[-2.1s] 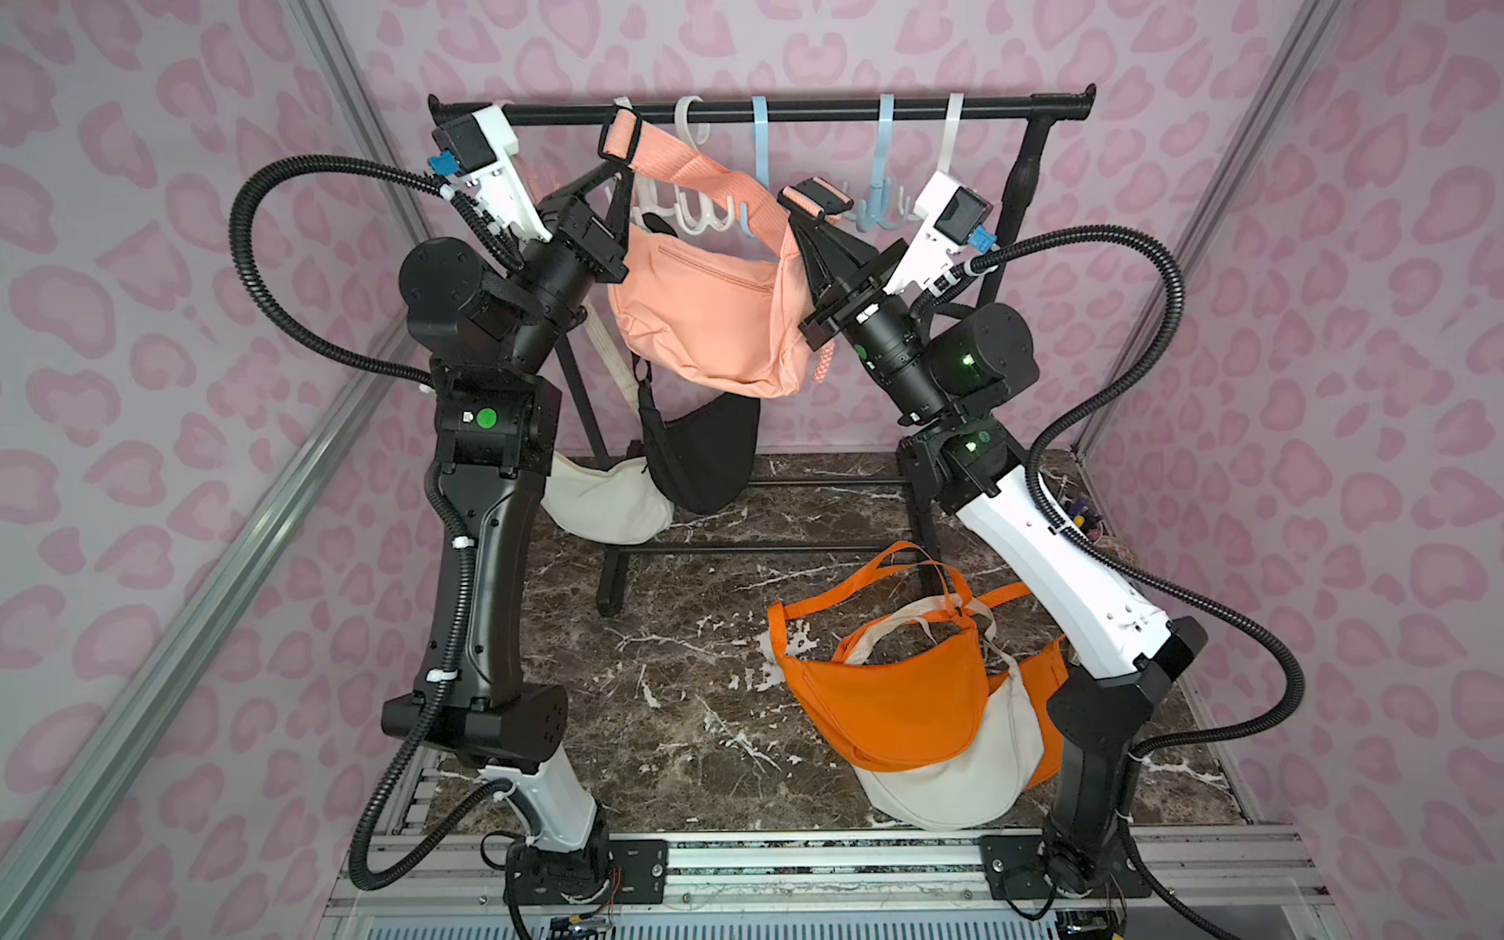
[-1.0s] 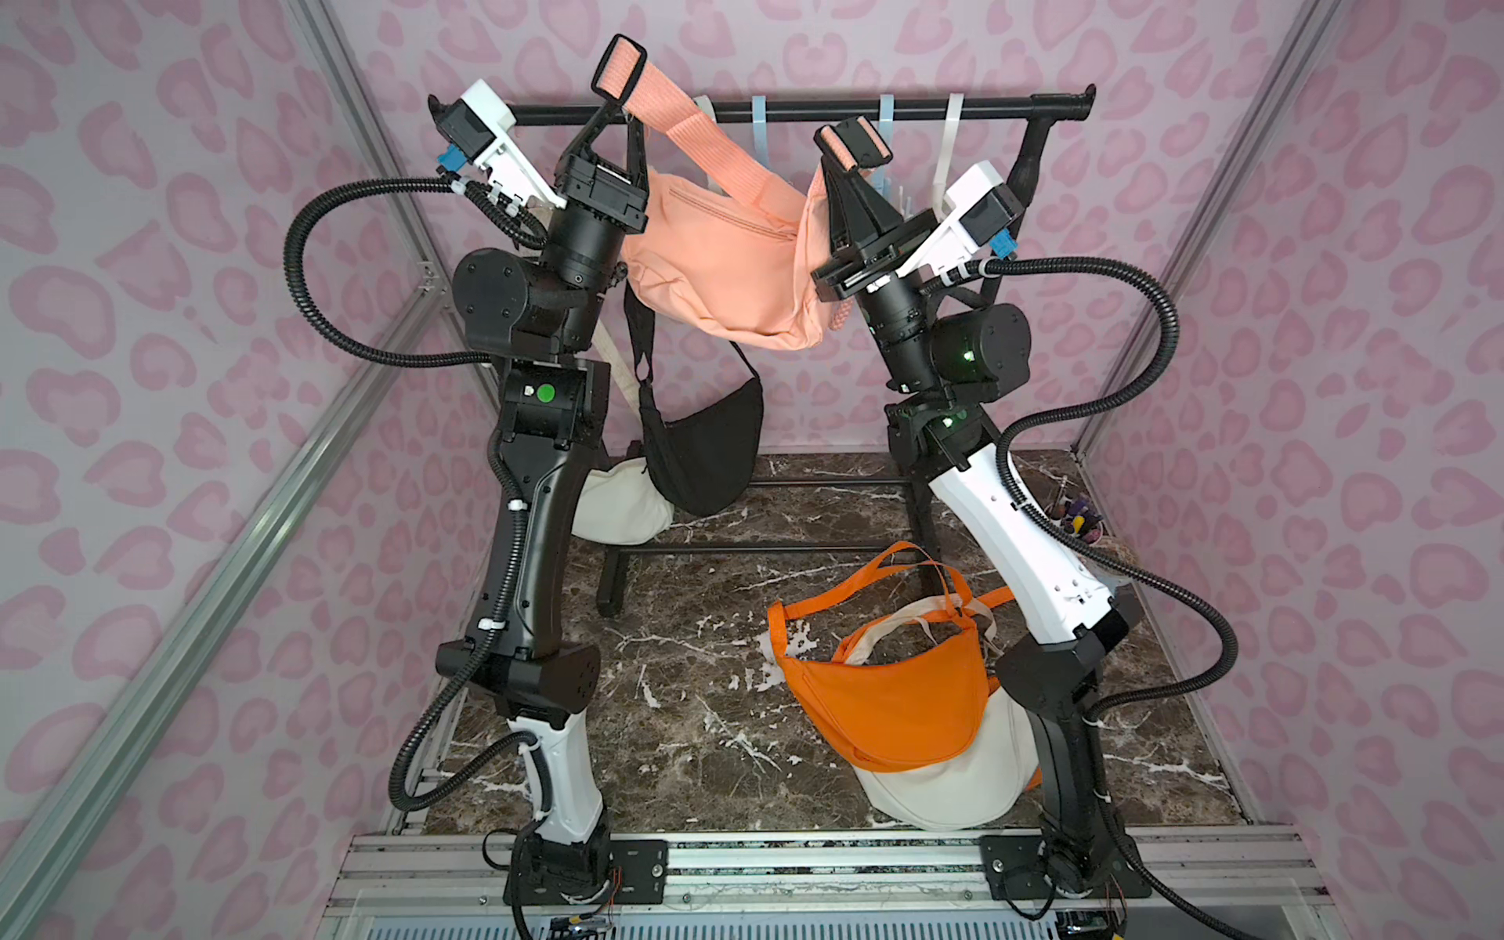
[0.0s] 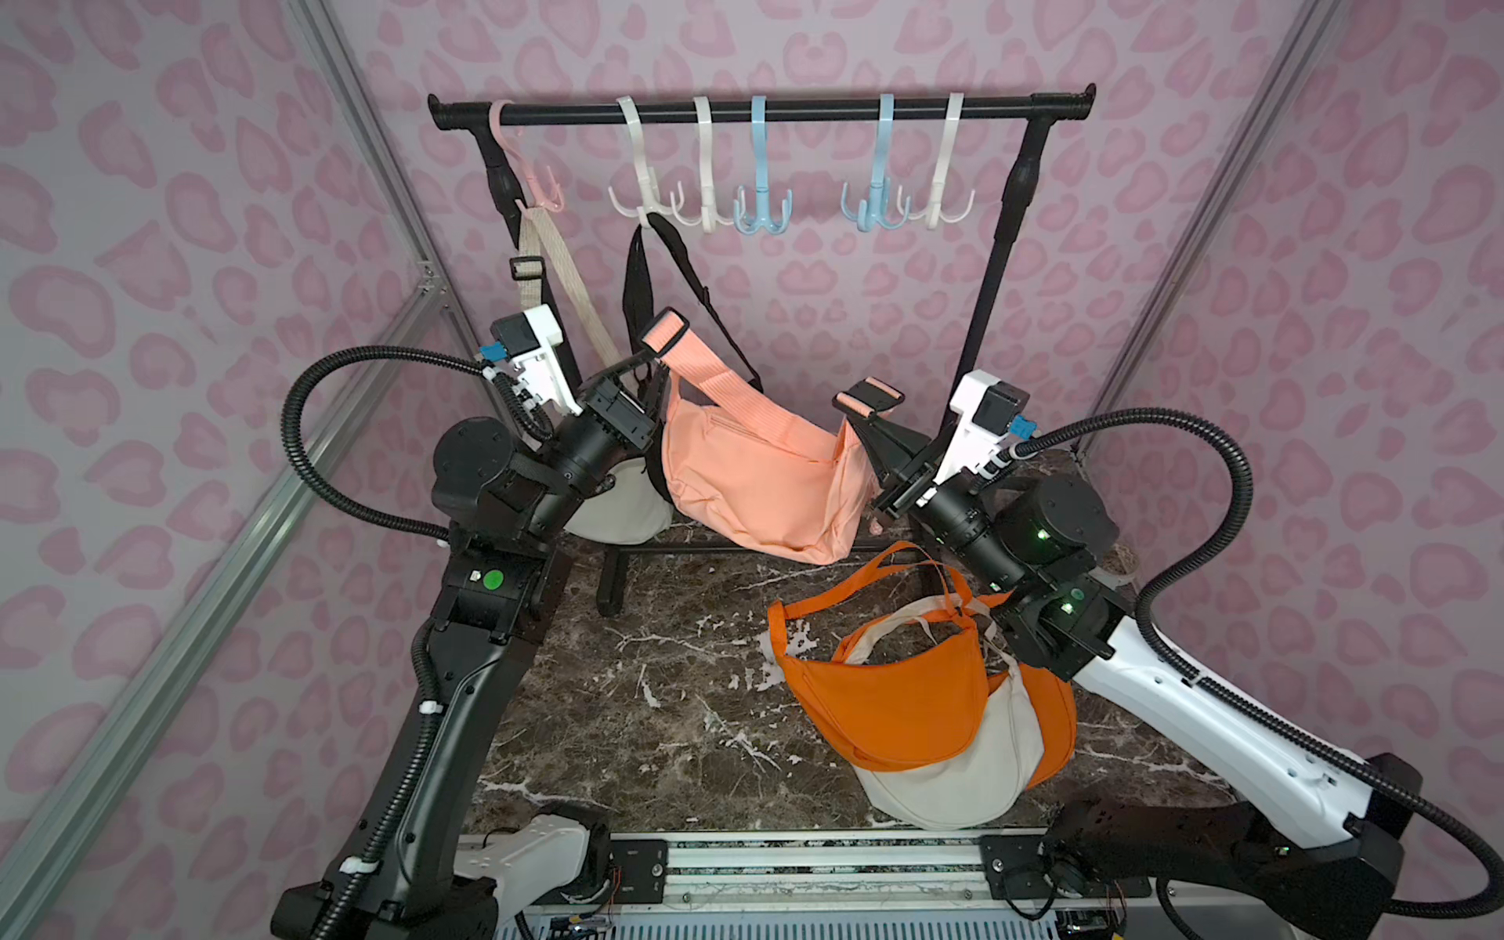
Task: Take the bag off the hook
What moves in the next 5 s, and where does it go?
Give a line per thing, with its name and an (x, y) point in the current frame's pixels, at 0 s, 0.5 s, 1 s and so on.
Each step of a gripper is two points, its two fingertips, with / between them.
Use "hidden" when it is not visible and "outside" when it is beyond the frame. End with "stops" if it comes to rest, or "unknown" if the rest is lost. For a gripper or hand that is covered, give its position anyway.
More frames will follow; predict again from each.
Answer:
pink shoulder bag: (764, 463) (841, 609) (844, 665) (842, 681) (841, 687) (841, 679) (841, 670) stops
robot's left gripper: (669, 350)/(669, 349) (717, 521)/(717, 521) (713, 615)/(714, 614) (697, 658)/(703, 654) (671, 656)/(705, 630) (633, 627)/(671, 603) (601, 552)/(646, 535) (596, 431)/(640, 418) (618, 359)/(662, 356) (639, 359)/(661, 359) (649, 345)/(651, 345)
robot's right gripper: (851, 413)/(851, 412) (918, 524)/(919, 524) (928, 600)/(928, 600) (922, 633)/(932, 631) (914, 615)/(950, 610) (901, 582)/(939, 572) (817, 476)/(849, 464) (800, 380)/(828, 375) (750, 371)/(774, 358) (746, 379)/(770, 366) (741, 380)/(760, 371)

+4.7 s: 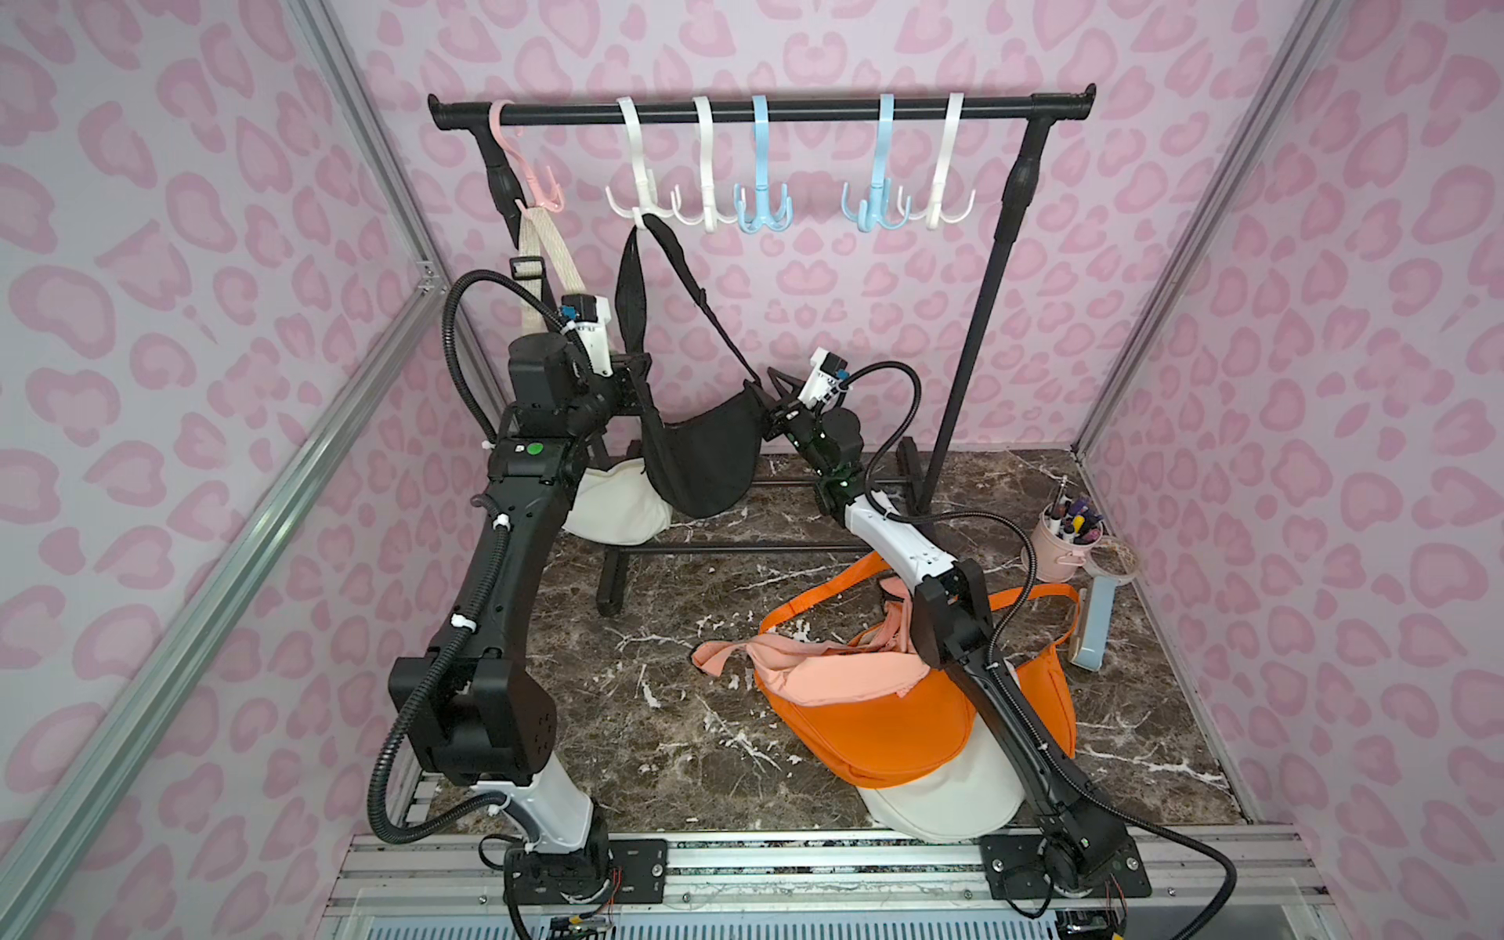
black shoulder bag: (696, 430) (693, 433) (689, 421) (696, 395) (696, 376) (693, 358) (692, 340) (700, 326) (716, 340) (760, 442) (846, 613)
robot's left gripper: (647, 357)/(649, 357) (660, 346)/(661, 346) (633, 341)/(634, 341) (620, 305)/(622, 305) (603, 269)/(605, 268) (600, 222)/(601, 222) (590, 173)/(591, 173) (597, 151)/(598, 151) (587, 163)/(589, 163) (639, 286)/(640, 286) (731, 515)/(733, 515)
robot's right gripper: (745, 381)/(765, 370) (739, 380)/(752, 375) (751, 339)/(752, 338) (759, 299)/(760, 299) (762, 276)/(763, 276) (774, 255)/(775, 254) (778, 240)/(779, 240) (792, 216)/(792, 216) (818, 229)/(818, 229) (845, 299)/(846, 299) (911, 488)/(912, 488)

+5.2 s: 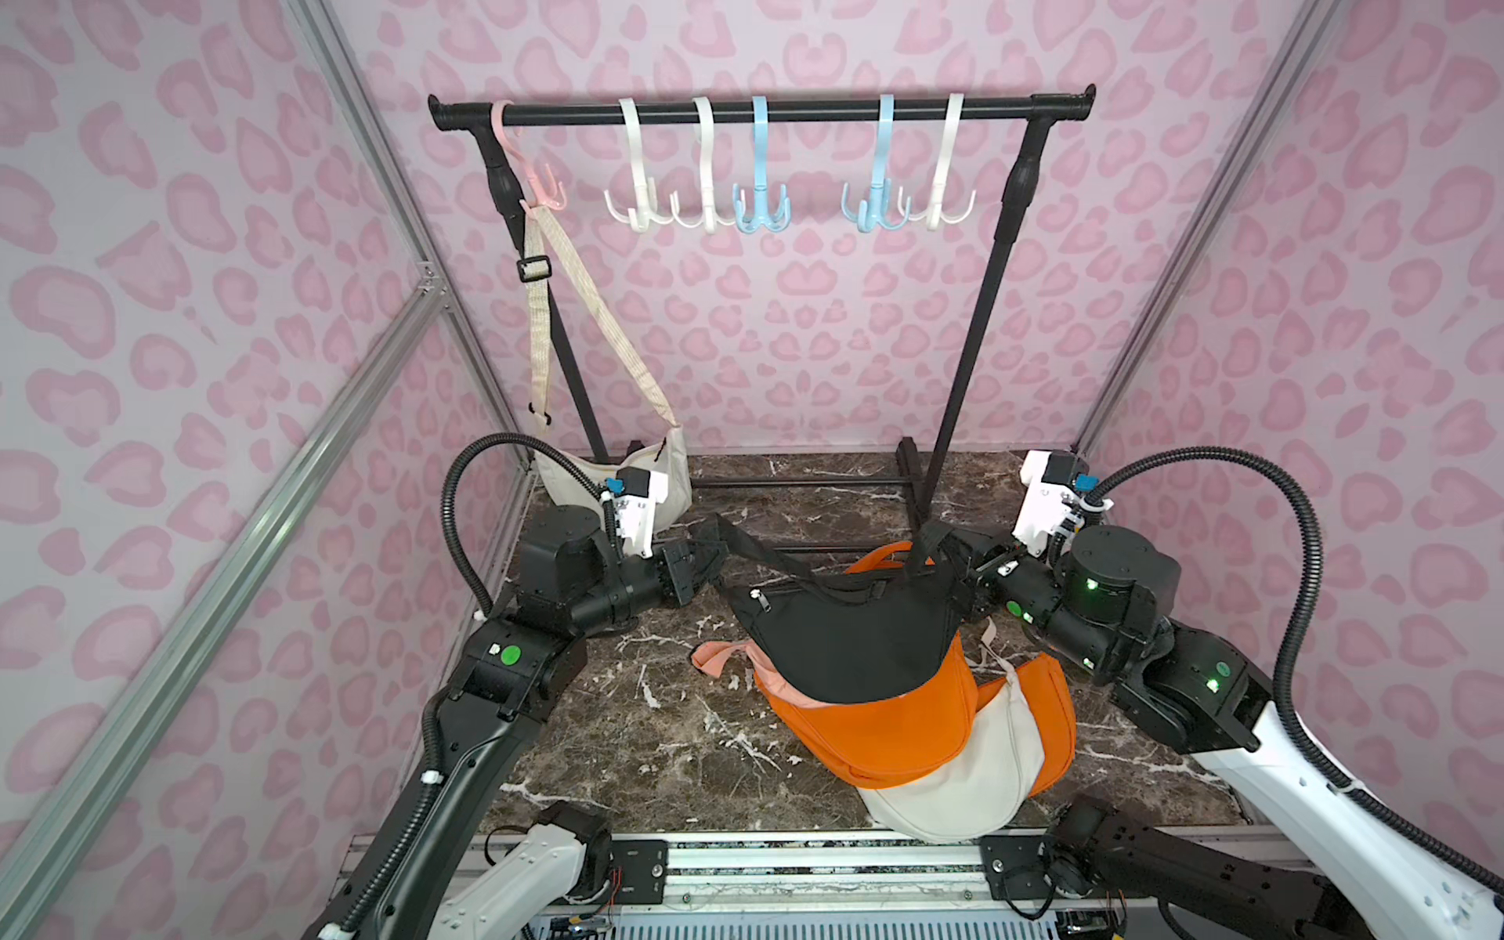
black shoulder bag: (851, 627) (813, 674) (778, 693) stops
robot's left gripper: (725, 548)/(726, 548) (681, 606)/(683, 605) (652, 625)/(654, 624) (634, 640)/(669, 617) (589, 613)/(634, 582) (526, 539)/(585, 509) (492, 466)/(550, 438) (465, 426)/(523, 403) (469, 396)/(526, 382) (485, 375)/(539, 370) (508, 372)/(556, 374)
robot's right gripper: (929, 528)/(929, 528) (849, 580)/(849, 580) (812, 582)/(812, 582) (802, 600)/(824, 589) (800, 549)/(834, 532) (731, 447)/(760, 428) (681, 389)/(707, 373) (652, 386)/(681, 371) (652, 410)/(678, 397) (666, 410)/(681, 403) (669, 417)/(685, 410)

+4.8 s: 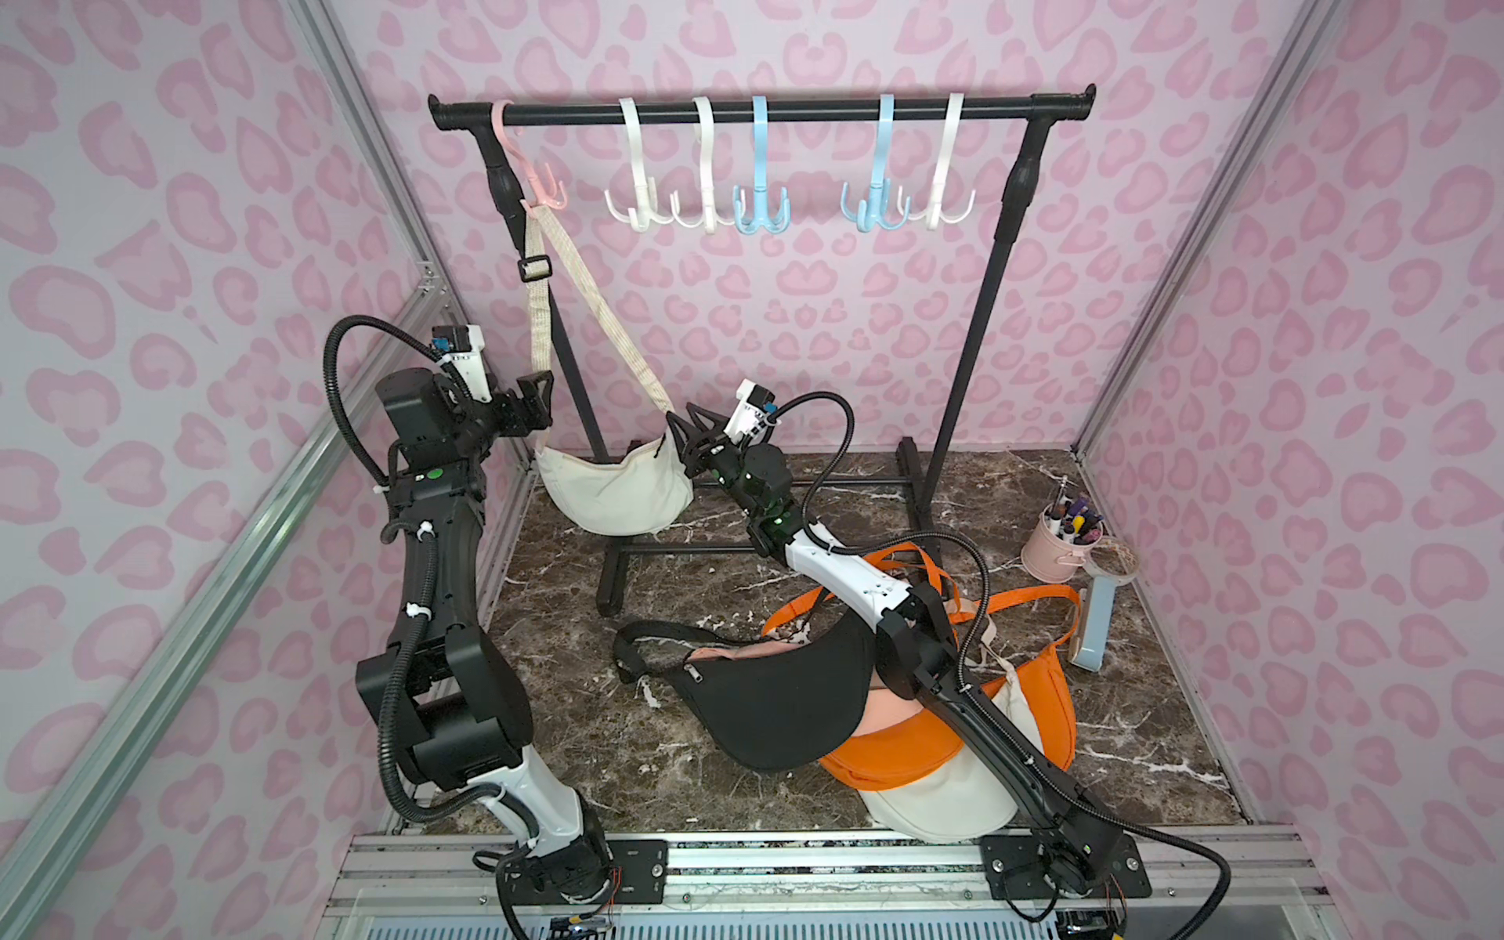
cream shoulder bag: (604, 449) (604, 449) (606, 447) (587, 427) (572, 404) (582, 350) (600, 314) (625, 307) (659, 406) (677, 623) (651, 674)
pink plastic hook: (529, 169) (529, 169) (573, 171) (576, 174) (576, 176) (572, 175) (570, 174) (574, 174) stops
robot's left gripper: (497, 376)/(550, 376) (521, 364)/(554, 367) (534, 333)/(536, 333) (519, 262)/(520, 262) (489, 185)/(491, 185) (481, 117)/(483, 117) (512, 83)/(513, 83) (559, 96)/(560, 96) (613, 226)/(614, 225) (652, 474)/(653, 473) (580, 585)/(594, 559)
robot's right gripper: (668, 413)/(685, 406) (669, 420)/(684, 413) (669, 407)/(685, 400) (657, 384)/(679, 373) (645, 391)/(667, 381) (651, 382)/(675, 372) (651, 382)/(668, 374) (698, 414)/(708, 410) (743, 404)/(756, 395) (748, 496)/(764, 480) (757, 505)/(777, 488)

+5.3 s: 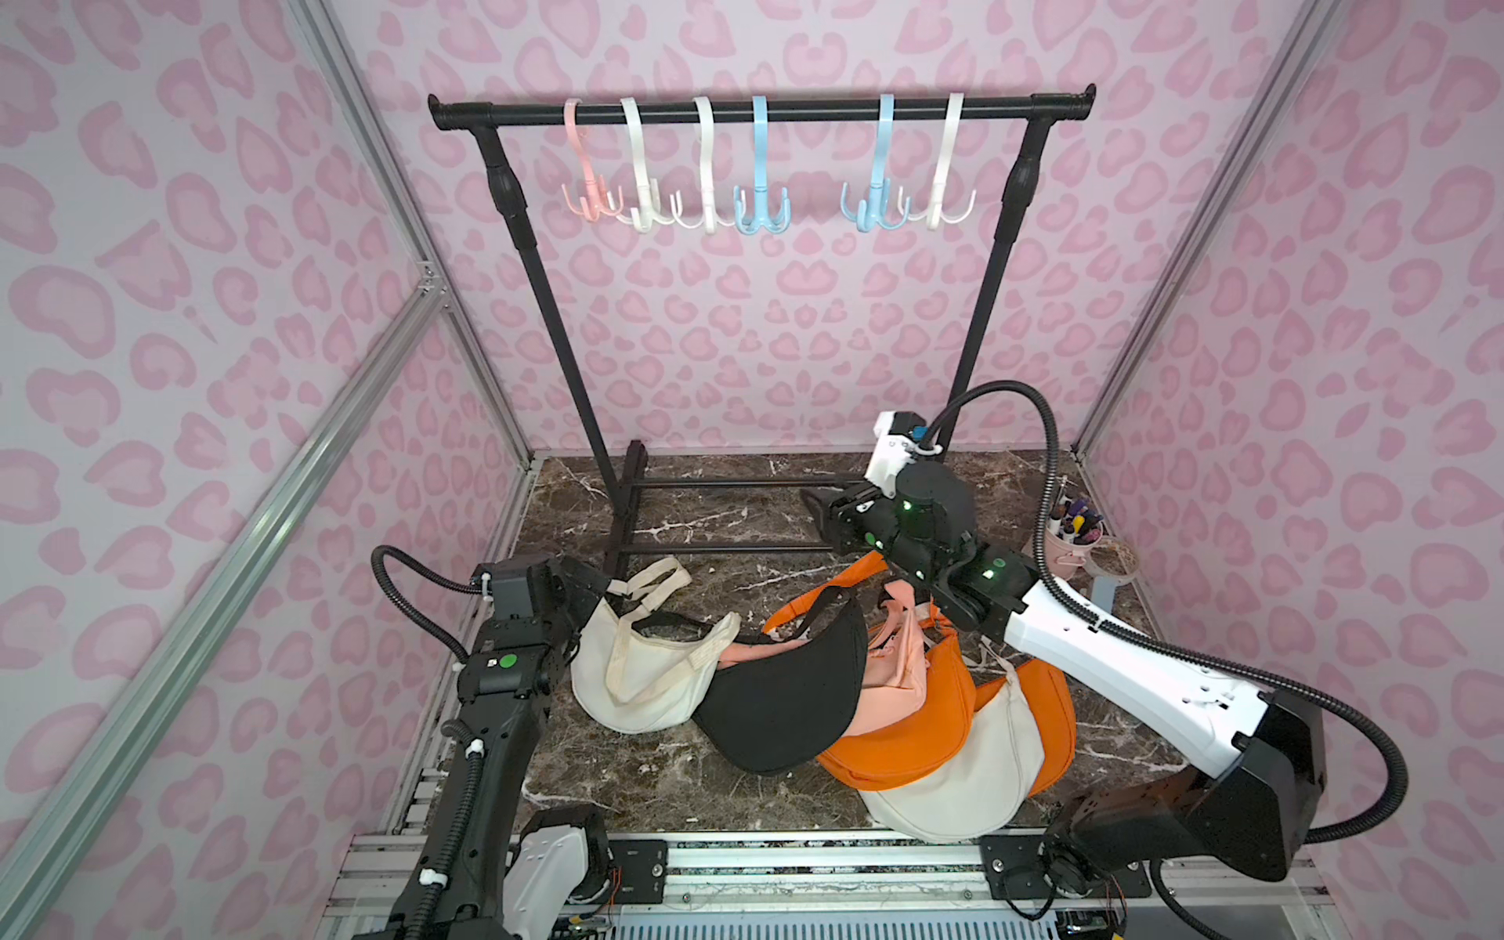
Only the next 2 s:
robot's left gripper: (560, 620)/(592, 567) (512, 632)/(563, 592) (550, 616)/(606, 597) (560, 583)/(618, 568) (559, 584)/(617, 569)
robot's right gripper: (807, 488)/(838, 475) (1008, 571)/(1047, 576) (1000, 570)/(1056, 578) stops

